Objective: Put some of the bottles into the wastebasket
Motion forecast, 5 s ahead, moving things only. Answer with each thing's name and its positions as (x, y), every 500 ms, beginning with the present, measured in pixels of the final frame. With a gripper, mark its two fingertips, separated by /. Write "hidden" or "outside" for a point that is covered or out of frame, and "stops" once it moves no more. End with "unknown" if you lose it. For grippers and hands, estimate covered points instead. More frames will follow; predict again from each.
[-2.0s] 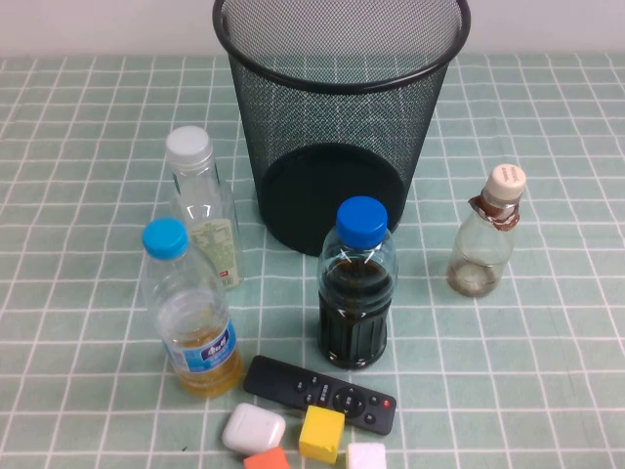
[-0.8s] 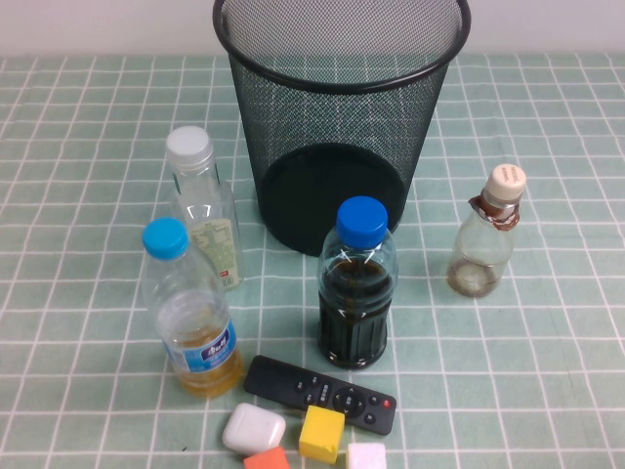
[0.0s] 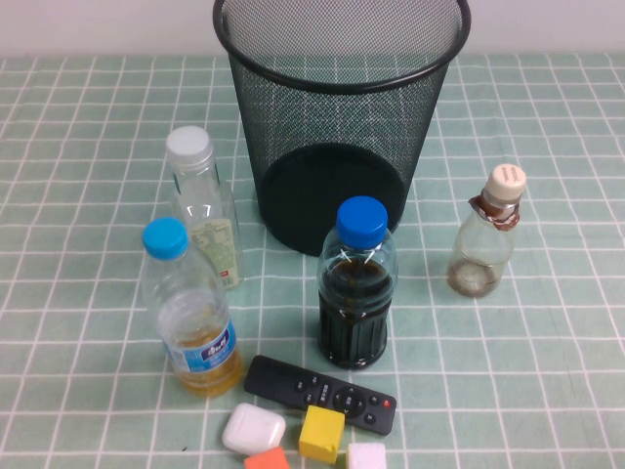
clear square bottle with white cap: (204, 211) (204, 211) (204, 211) (205, 211) (205, 211) (152, 140) hidden (368, 10) (358, 98) (355, 138) (360, 135)
left gripper: outside (41, 234)/(44, 216) (147, 116)/(150, 99) (185, 145)/(174, 117) (223, 174)/(198, 136) (172, 93)/(145, 57) outside outside (378, 46)/(353, 18) (382, 65)/(358, 44) outside

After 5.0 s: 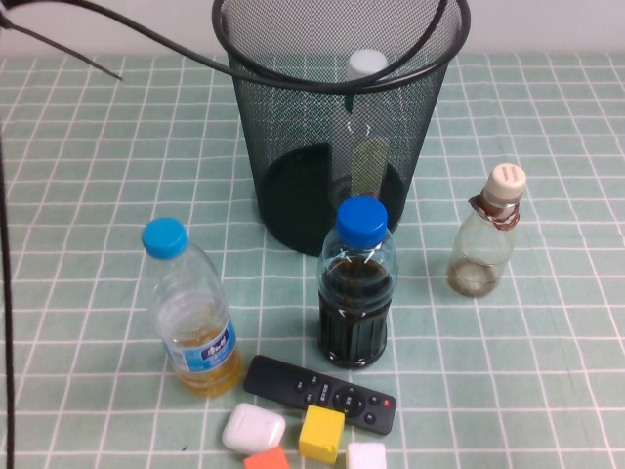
small glass bottle with cream cap: (485, 234) (485, 234) (485, 234) (485, 234) (485, 234) (486, 232) (586, 125) hidden hidden hidden (351, 192)
right gripper: outside outside (562, 207)/(561, 190) (538, 196)/(535, 179) (481, 191)/(498, 177) (475, 206)/(481, 184) (579, 62)/(569, 36) outside outside outside outside

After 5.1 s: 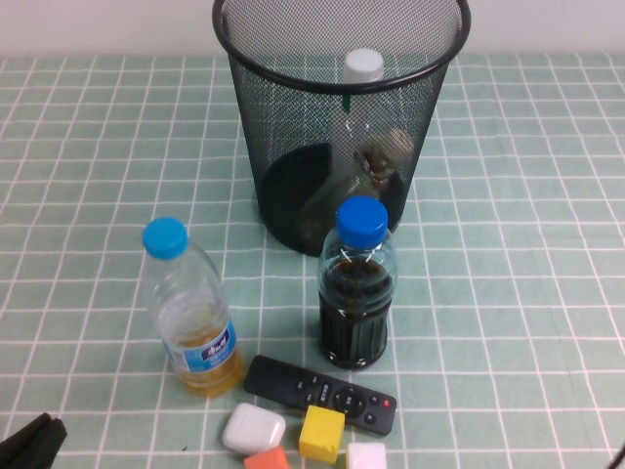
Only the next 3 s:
clear square bottle with white cap: (359, 132) (358, 121) (353, 115) stops
small glass bottle with cream cap: (351, 192) (343, 189) (329, 195) stops

